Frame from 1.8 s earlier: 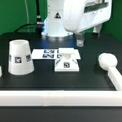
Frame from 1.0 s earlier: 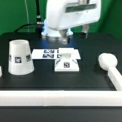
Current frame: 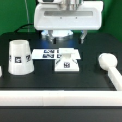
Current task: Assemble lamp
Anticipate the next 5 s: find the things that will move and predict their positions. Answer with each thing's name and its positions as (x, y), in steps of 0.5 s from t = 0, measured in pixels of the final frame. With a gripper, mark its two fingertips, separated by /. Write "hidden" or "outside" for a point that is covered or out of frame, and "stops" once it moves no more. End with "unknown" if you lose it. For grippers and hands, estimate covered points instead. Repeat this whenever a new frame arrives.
white lamp base: (67, 61) (67, 61) (67, 61) (67, 61) (67, 61) (68, 62) (72, 70) (87, 79) (98, 82) (105, 84) (104, 84)
gripper: (56, 44)/(77, 43) (57, 45)/(79, 45) (56, 51)/(76, 50) (56, 54)/(76, 53) (59, 54)/(74, 53) (59, 54)/(74, 53) (62, 61)/(79, 61) (78, 71)/(97, 70) (91, 75)/(111, 74) (95, 76)/(116, 75) (92, 76)/(118, 74)

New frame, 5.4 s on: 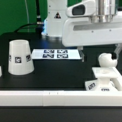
white lamp bulb: (108, 62) (108, 62) (108, 62) (108, 62) (108, 62) (108, 62) (108, 62) (108, 62) (108, 62) (107, 56) (107, 49)
gripper: (87, 61)/(112, 60) (102, 55)/outside (99, 56)/outside (101, 59)/outside (97, 57)/(119, 56) (96, 58)/(117, 57) (100, 58)/(121, 58) (99, 62)/(120, 61) (97, 64)/(117, 64) (98, 65)/(114, 65) (98, 63)/(114, 62)

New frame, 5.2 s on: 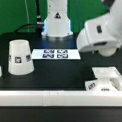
white lamp bulb: (107, 47) (110, 42) (111, 35) (110, 36) (109, 34) (108, 42) (108, 46) (109, 48) (108, 52) (108, 54) (108, 55)
gripper: (97, 55)/(114, 53) (99, 49)/(117, 46) (101, 40)/(120, 36) (101, 40)/(121, 36) (99, 34)/(121, 32) (98, 43)/(119, 42) (101, 42)/(121, 41) (100, 47)/(121, 46) (99, 51)/(119, 49) (99, 54)/(119, 52) (97, 54)/(120, 52)

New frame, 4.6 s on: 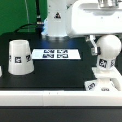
gripper: (99, 54)/(119, 52) (95, 54)/(120, 52) (97, 44)/(121, 42) (97, 48)/(121, 46) (99, 51)/outside (97, 54)/(120, 49) (98, 55)/(117, 50) (96, 52)/(120, 51) (99, 50)/(120, 54) (104, 49)/(121, 55) (100, 48)/outside

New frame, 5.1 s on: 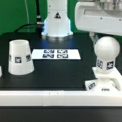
gripper: (100, 49)/outside (93, 51)/(121, 52) (93, 54)/(117, 50) (97, 54)/(116, 50) (97, 53)/(118, 51) (95, 52)/(119, 53) (97, 51)/(116, 55) (95, 50)/(119, 55) (93, 52)/(121, 53) (93, 54)/(120, 52) (99, 55)/(117, 49)

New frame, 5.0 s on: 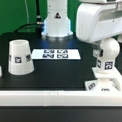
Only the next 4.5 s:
gripper: (99, 55)/(117, 49) (102, 56)/(112, 49) (103, 56)/(110, 49) (99, 55)/(114, 50) (95, 53)/(118, 52) (95, 52)/(118, 54) (96, 51)/(116, 55) (95, 51)/(121, 55) (93, 53)/(121, 52) (95, 55)/(118, 51)

